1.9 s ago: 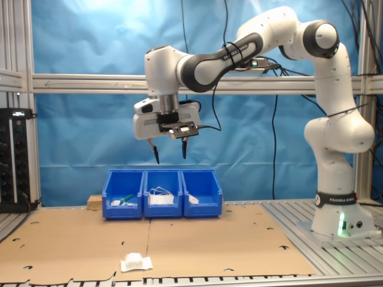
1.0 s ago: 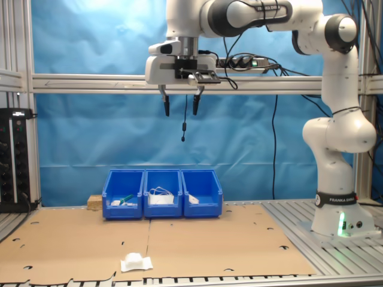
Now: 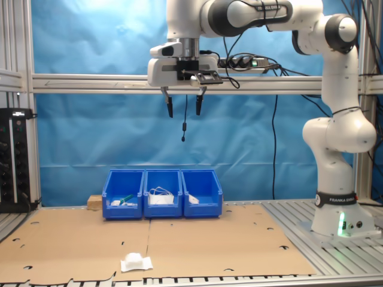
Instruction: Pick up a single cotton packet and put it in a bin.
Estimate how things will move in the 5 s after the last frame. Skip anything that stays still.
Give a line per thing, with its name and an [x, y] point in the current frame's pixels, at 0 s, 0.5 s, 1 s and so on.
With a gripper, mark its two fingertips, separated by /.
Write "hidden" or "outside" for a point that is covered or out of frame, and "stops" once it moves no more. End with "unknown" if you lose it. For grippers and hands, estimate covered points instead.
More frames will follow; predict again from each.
robot gripper: [172, 118]/[198, 115] [172, 118]/[199, 115] [172, 118]/[199, 115] [172, 118]/[199, 116] [172, 120]/[199, 117] [170, 131]/[197, 127] [164, 154]/[191, 148] [155, 185]/[182, 177] [141, 210]/[169, 202] [127, 230]/[157, 222] [122, 246]/[151, 237]

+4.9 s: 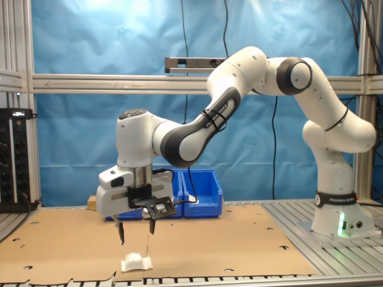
robot gripper: [123, 245]/[152, 235] [119, 252]/[148, 244] [119, 261]/[148, 253] [121, 266]/[149, 258] [119, 265]/[148, 257] [119, 266]/[148, 258] [120, 267]/[149, 259] [120, 267]/[149, 259] [121, 268]/[149, 260] [121, 268]/[150, 260] [125, 267]/[146, 261]

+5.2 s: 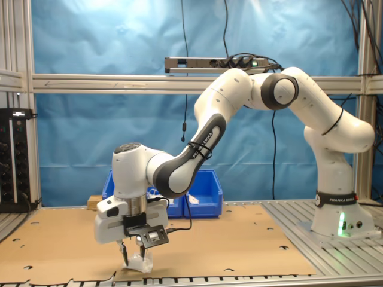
white cotton packet: [138, 262] [137, 261] [138, 258] [139, 254] [141, 229] [165, 187] [185, 171] [189, 161] [192, 151] [196, 146] [199, 146]
robot gripper: [127, 266]/[143, 261] [130, 263]/[136, 260] [131, 260]/[136, 256] [131, 256]/[137, 253] [133, 231]/[139, 227] [159, 188]/[164, 184] [179, 173]/[184, 169] [183, 161]/[188, 158] [188, 148]/[192, 147] [193, 145]/[196, 143] [196, 145]/[200, 143]

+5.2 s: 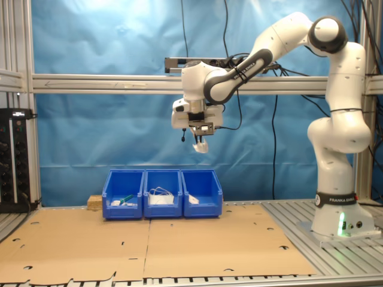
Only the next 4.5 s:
white cotton packet: [200, 146] [200, 146] [200, 146] [202, 157] [206, 194] [207, 203] stops
robot gripper: [197, 145]/[201, 143] [197, 145]/[201, 143] [197, 145]/[201, 143] [194, 146]/[203, 145] [190, 146]/[208, 145] stops

